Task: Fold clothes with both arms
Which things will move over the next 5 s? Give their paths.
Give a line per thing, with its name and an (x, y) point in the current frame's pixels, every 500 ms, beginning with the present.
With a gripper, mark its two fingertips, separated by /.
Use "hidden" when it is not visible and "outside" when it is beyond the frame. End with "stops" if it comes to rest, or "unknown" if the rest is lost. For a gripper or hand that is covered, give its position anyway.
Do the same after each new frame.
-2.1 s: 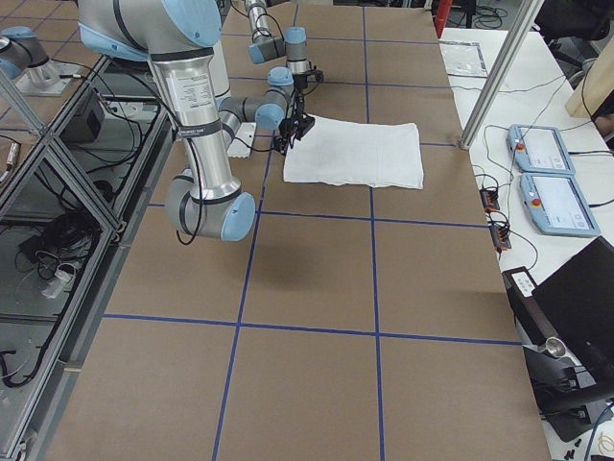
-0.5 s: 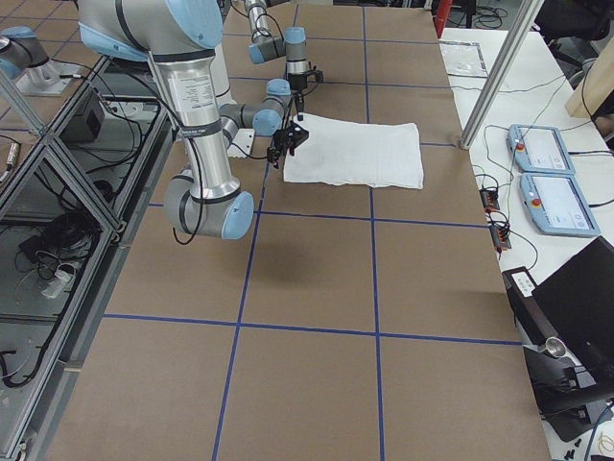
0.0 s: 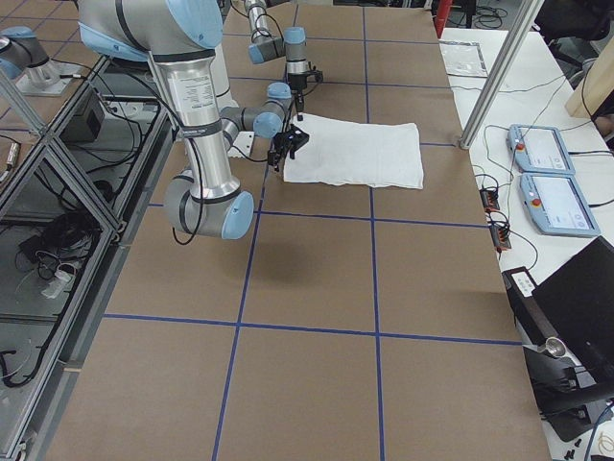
white cloth: (353, 153) (352, 153) (352, 153) (351, 153) (352, 153) (349, 150) (328, 143) (315, 138) (322, 139) (329, 140) (334, 140)
robot's left gripper: (300, 121)/(300, 122) (300, 121)/(300, 121) (300, 121)/(300, 121) (300, 121)/(300, 121) (300, 121)/(300, 121) (299, 117)/(299, 117) (277, 101)/(278, 102) (262, 90)/(262, 90) (288, 89)/(288, 89) (327, 95)/(328, 95) (341, 103)/(341, 103)
robot's right gripper: (291, 160)/(277, 171) (291, 161)/(277, 172) (290, 162)/(279, 170) (288, 161)/(282, 166) (289, 158)/(288, 159) (288, 147)/(288, 148) (271, 134)/(271, 134) (262, 123)/(262, 123) (295, 123)/(295, 124) (326, 129)/(326, 129) (344, 134)/(344, 134)

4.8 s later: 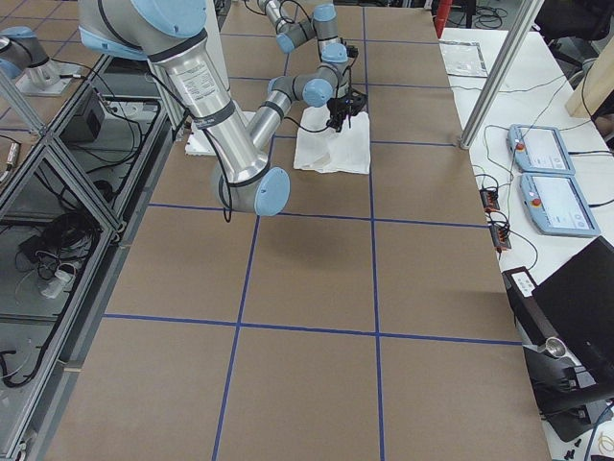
robot's left gripper: (337, 101)/(337, 101) (345, 102)/(346, 103) (350, 106)/(350, 106) (349, 105)/(353, 107) (352, 96)/(360, 100) (369, 69)/(373, 74) (383, 34)/(384, 42) outside/(385, 7) outside outside outside
robot's right gripper: (339, 133)/(338, 133) (350, 134)/(349, 135) (355, 136)/(354, 136) (362, 134)/(356, 140) (367, 128)/(356, 142) (377, 130)/(369, 147) (399, 153)/(394, 174) (402, 212)/(406, 239) (388, 254)/(398, 285) (364, 285)/(371, 319) (352, 297)/(355, 332)

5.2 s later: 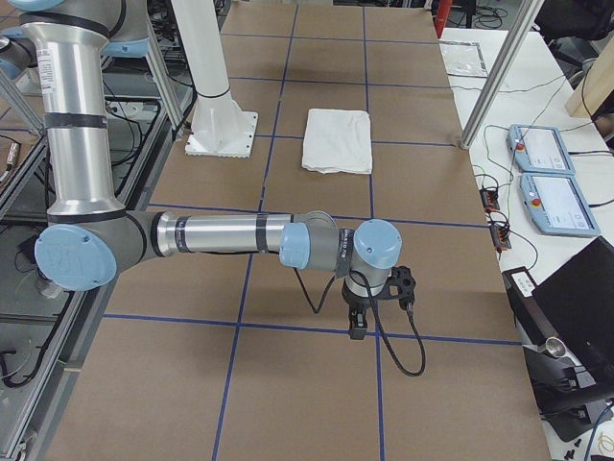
robot's left gripper: outside outside stops
robot's right gripper: (351, 297)/(353, 332) (351, 295)/(352, 330) (347, 298)/(347, 333) (344, 308)/(343, 344) stops

